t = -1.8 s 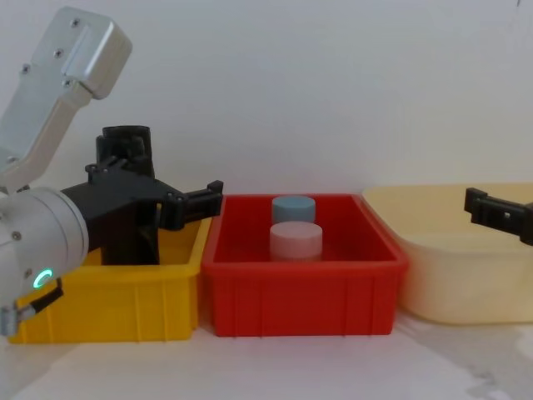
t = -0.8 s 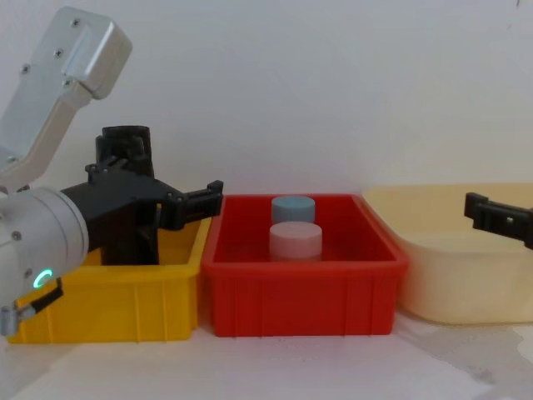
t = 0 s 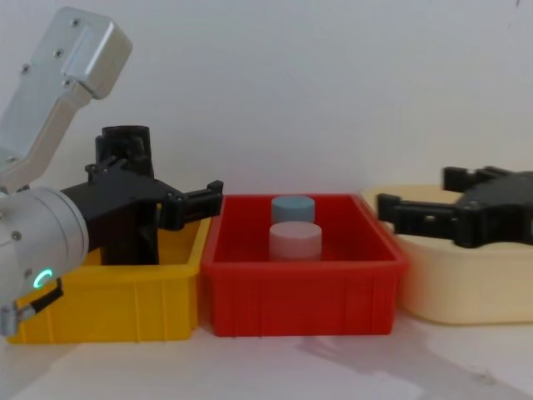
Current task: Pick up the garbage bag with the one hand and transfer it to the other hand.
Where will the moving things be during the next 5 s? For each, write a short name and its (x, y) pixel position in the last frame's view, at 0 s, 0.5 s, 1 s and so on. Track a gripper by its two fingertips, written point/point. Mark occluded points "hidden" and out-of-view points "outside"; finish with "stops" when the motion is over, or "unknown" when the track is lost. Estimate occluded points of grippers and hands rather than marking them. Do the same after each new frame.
robot's right gripper: (383, 204)/(446, 174) (309, 225)/(364, 191) (281, 231)/(332, 196) (275, 249)/(323, 212) (267, 257)/(312, 219) (271, 259)/(303, 232) (271, 260)/(301, 232) (272, 257)/(303, 230) (267, 259)/(309, 223) (268, 256)/(308, 222) (272, 251)/(303, 225)

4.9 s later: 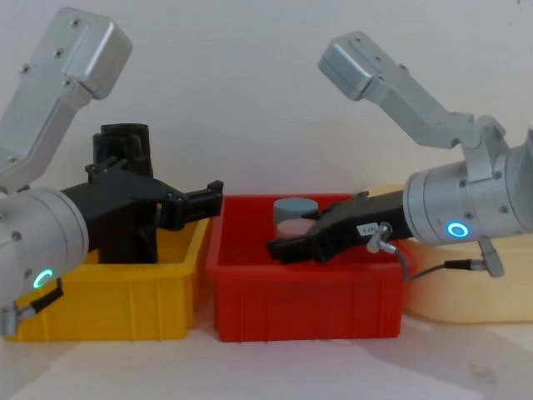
pink-lidded toothpick jar: (301, 262) (306, 237) (361, 125) (447, 92) (481, 162) (462, 253) (446, 254) hidden hidden hidden hidden
robot's left gripper: (152, 157)/(222, 183) (152, 157)/(222, 183) (152, 157)/(222, 183) (152, 157)/(222, 183) (152, 157)/(222, 183) (152, 157)/(222, 183) (152, 157)/(222, 183) (152, 157)/(222, 183) (152, 157)/(222, 183) (161, 146)/(229, 173) (161, 148)/(231, 172)
robot's right gripper: (272, 251)/(303, 225) (277, 223)/(309, 197) (329, 108)/(363, 86) (428, 62)/(467, 41) (454, 136)/(491, 116) (437, 193)/(482, 168) (431, 206)/(481, 178) (454, 177)/(510, 153) (477, 147)/outside (486, 135)/outside (488, 133)/outside

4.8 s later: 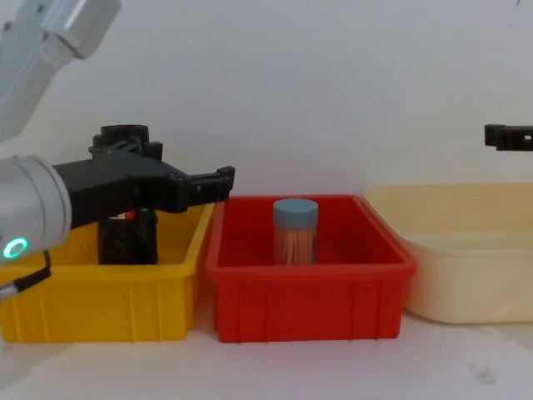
black garbage bag roll: (120, 215) (120, 215) (120, 215) (120, 215) (120, 215) (121, 215) (123, 206) (141, 175) (185, 128) (229, 81) (288, 71)
robot's left gripper: (165, 143)/(234, 169) (140, 153)/(213, 175) (76, 162)/(152, 182) (63, 167)/(134, 187) (85, 162)/(148, 180) (115, 166)/(165, 180) (132, 168)/(161, 176) (128, 118)/(152, 124) (146, 42)/(168, 46) (227, 23)/(248, 25) (297, 23)/(317, 24)

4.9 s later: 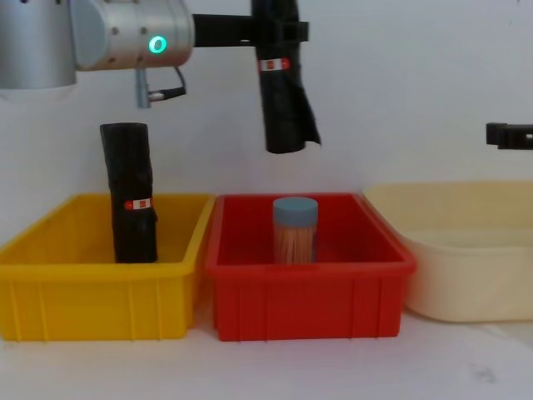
black garbage bag roll: (281, 71) (313, 72) (322, 73) (324, 74) (325, 74) (325, 74) (325, 74) (326, 74) (328, 72) (359, 70) (429, 89)
robot's left gripper: (286, 22)/(306, 23) (320, 24)/(340, 25) (329, 24)/(350, 25) (332, 24)/(352, 25) (333, 24)/(353, 25) (333, 24)/(353, 25) (333, 24)/(353, 25) (333, 24)/(353, 25) (331, 24)/(356, 25) (320, 24)/(369, 26) (317, 24)/(371, 26)
robot's right gripper: (489, 131)/outside (479, 129)/outside (418, 124)/(470, 105) (359, 133)/(408, 113) (333, 139)/(384, 117) (306, 139)/(358, 117) (291, 130)/(343, 110) (293, 121)/(331, 107) (298, 117)/(327, 107) (322, 114)/(351, 105) (399, 127)/(429, 118)

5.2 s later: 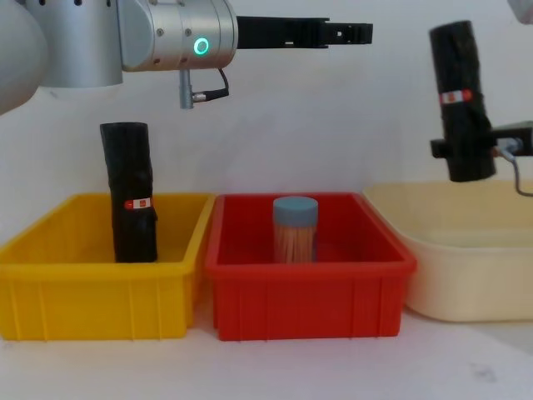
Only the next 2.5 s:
black garbage bag roll: (462, 102) (501, 204) (507, 208) stops
robot's right gripper: (435, 146)/(466, 138) (470, 177)/(516, 164) (476, 187)/outside (482, 183)/outside (502, 176)/outside (493, 196)/outside

